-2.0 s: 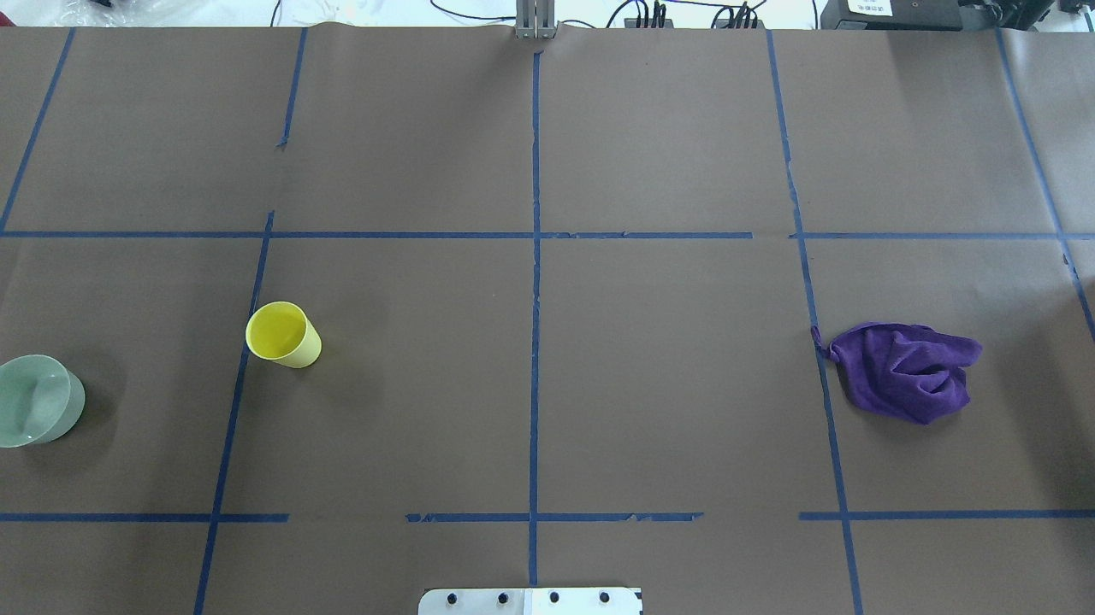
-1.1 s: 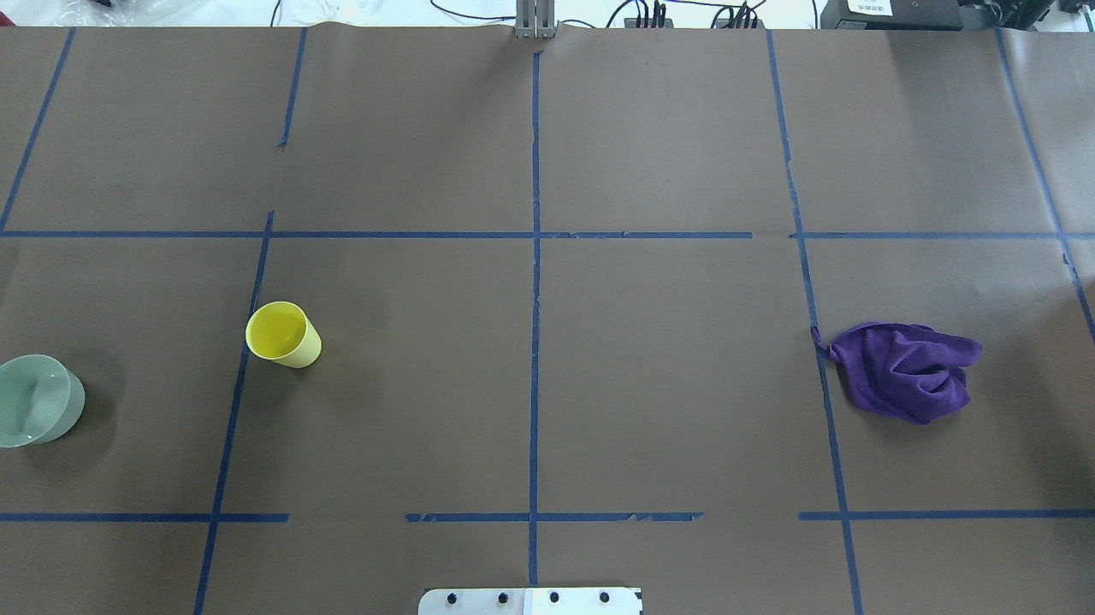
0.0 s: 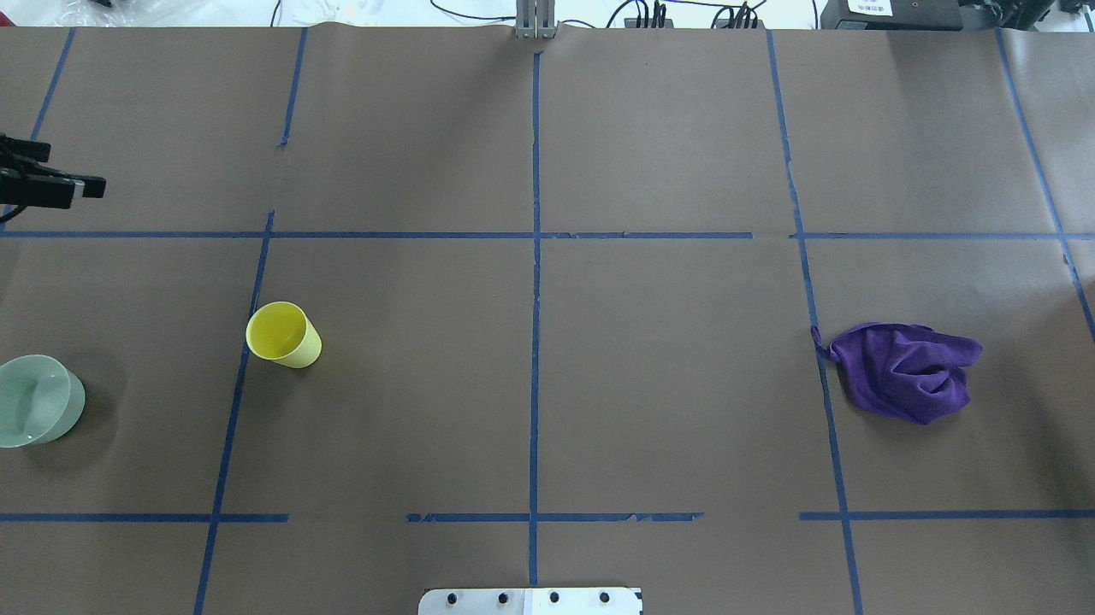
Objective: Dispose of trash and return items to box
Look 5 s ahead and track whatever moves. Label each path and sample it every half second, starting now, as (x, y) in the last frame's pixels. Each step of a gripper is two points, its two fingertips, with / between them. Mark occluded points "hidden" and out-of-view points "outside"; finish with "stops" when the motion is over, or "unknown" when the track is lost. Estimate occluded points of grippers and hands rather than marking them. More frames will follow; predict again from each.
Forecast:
yellow plastic cup: (284, 335) (284, 335) (284, 335) (284, 335) (281, 324) (154, 292) (15, 258) hidden hidden hidden hidden
left gripper: (104, 186)/(101, 191) (200, 244)/(196, 249) (248, 284)/(242, 290) (270, 319)/(262, 326) (256, 318)/(252, 325) outside outside outside outside outside outside

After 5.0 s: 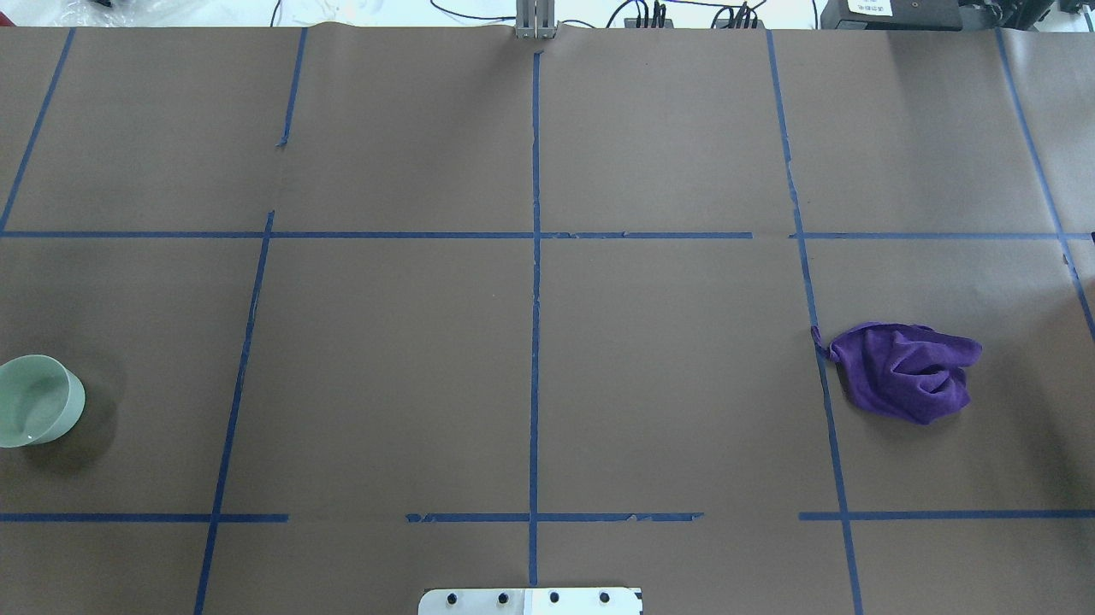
purple cloth: (903, 369) (903, 369) (903, 369) (903, 369) (903, 369) (902, 370) (902, 366) (934, 341) (1061, 285) hidden hidden
right gripper: outside outside outside outside (896, 353)/(907, 370) (887, 384)/(898, 400) (898, 377)/(907, 390) (939, 338)/(944, 345) outside outside outside

